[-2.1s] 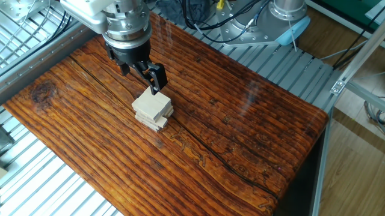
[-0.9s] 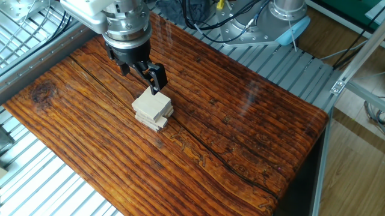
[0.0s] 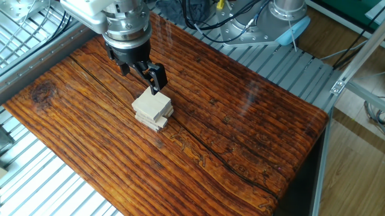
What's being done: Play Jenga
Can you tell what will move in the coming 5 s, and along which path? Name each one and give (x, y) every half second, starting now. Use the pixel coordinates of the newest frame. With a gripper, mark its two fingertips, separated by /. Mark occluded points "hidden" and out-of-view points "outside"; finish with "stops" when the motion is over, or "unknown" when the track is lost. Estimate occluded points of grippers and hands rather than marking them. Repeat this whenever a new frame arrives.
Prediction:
gripper: (153, 89)/(127, 72) (143, 84)/(142, 84) (153, 86)/(153, 86) (157, 92)/(157, 91) (167, 100)/(167, 99) (173, 105)/(168, 107) (182, 105)/(171, 111) (179, 99)/(170, 106) (177, 97)/(168, 104) (177, 95)/(167, 102) (173, 91)/(163, 98)

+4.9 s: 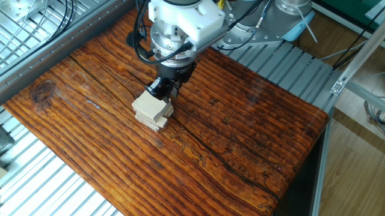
gripper: (175, 93)/(165, 99) (173, 91)/(163, 97) (170, 97)/(160, 105) (168, 101)/(158, 112) (165, 104)/(155, 115) (165, 107)/(155, 118) (165, 109)/(156, 121) (167, 113)/(157, 124) (170, 115)/(159, 125) (172, 116)/(161, 126) (168, 115)/(159, 126)

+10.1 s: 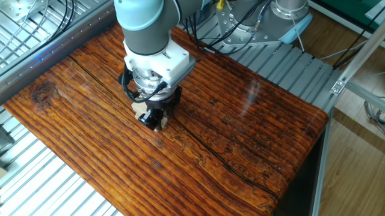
gripper: (171, 116)/(160, 127) (170, 116)/(159, 128) (170, 117)/(159, 128) (170, 118)/(161, 127) (169, 119)/(163, 126) (169, 119)/(163, 125) (169, 120)/(164, 126) (169, 121)/(164, 126) (170, 122)/(165, 127) stops

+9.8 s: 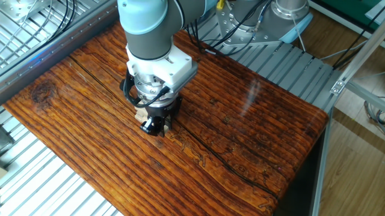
light wooden Jenga block: (155, 124) (154, 125) (154, 125) (153, 125) (153, 126) (153, 126) (153, 126) (153, 127) (152, 129) (151, 130) (148, 132)
gripper: (167, 130)/(166, 131) (167, 131)/(166, 132) (167, 132)/(166, 133) (166, 132)/(165, 133) (165, 132)/(165, 133) (165, 133)/(165, 133) (165, 133)/(165, 134) (165, 134)/(165, 134) (164, 136)/(164, 136) (163, 137)/(162, 138) (160, 140)/(160, 140)

